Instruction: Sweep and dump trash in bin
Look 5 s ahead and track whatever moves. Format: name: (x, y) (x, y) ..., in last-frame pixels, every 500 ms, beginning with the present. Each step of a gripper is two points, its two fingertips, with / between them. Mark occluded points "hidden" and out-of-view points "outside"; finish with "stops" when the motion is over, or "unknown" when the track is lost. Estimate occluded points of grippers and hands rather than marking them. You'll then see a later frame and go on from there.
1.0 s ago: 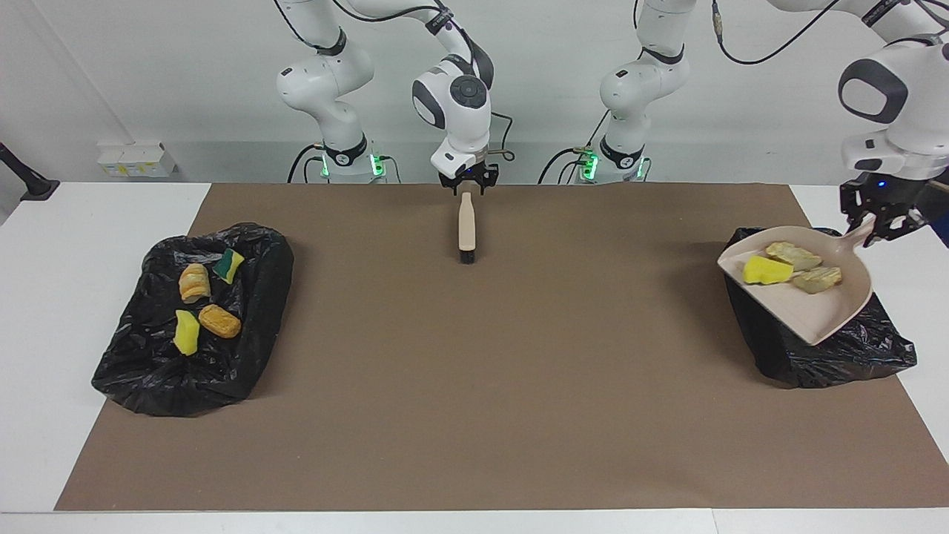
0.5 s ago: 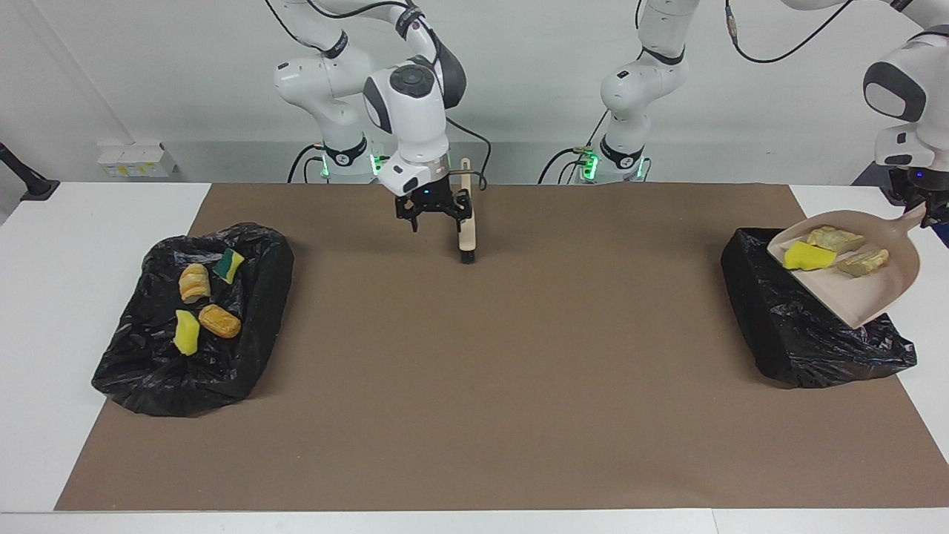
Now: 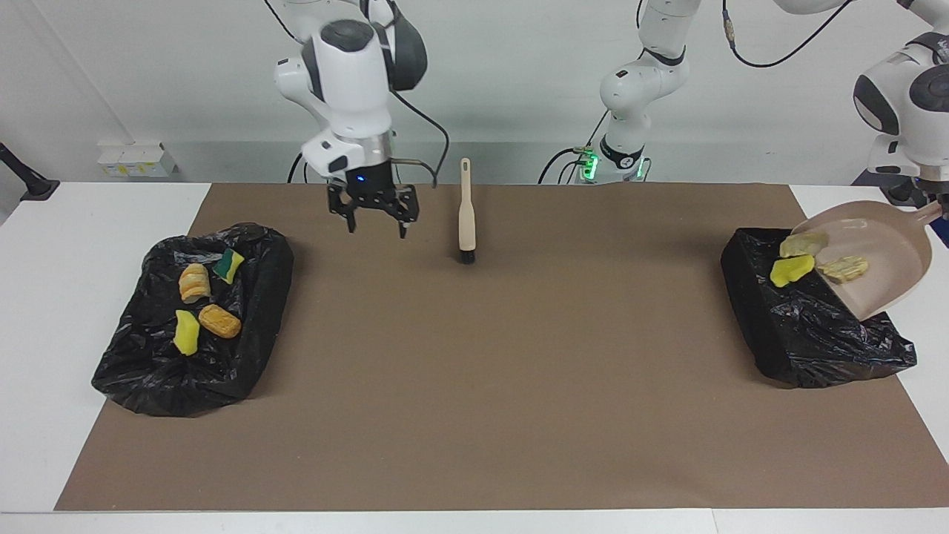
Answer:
beige dustpan: (867, 255) (883, 236) (828, 250) (727, 285) (633, 307) (536, 328) (492, 352) (477, 358) stops
golden pastry piece: (844, 268) (815, 294) stops
robot's left gripper: (939, 202)/outside outside (916, 193)/(930, 203) (774, 224)/(790, 232) (645, 244)/(661, 249) (529, 268)/(544, 271) (488, 291)/(502, 293) (475, 301)/(488, 302) (471, 300)/(491, 302) (465, 294)/(506, 296) (553, 249)/(604, 249)
robot's right gripper: (355, 230)/(401, 236) (285, 186)/(336, 196) (210, 142)/(264, 152) (215, 147)/(270, 153) (221, 135)/(276, 140) (229, 134)/(283, 138) (230, 135)/(285, 139) (220, 137)/(274, 142) (205, 138)/(259, 142) stops

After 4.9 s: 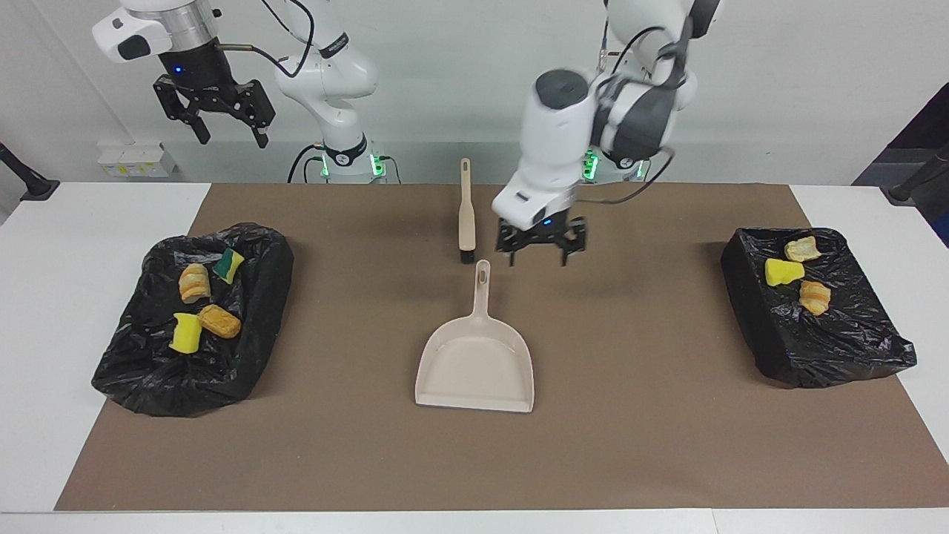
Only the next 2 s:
robot's left gripper: (514, 264)/(562, 263) (654, 190)/(709, 190) (702, 172)/(757, 176) (707, 169)/(763, 177) (705, 163)/(761, 169)

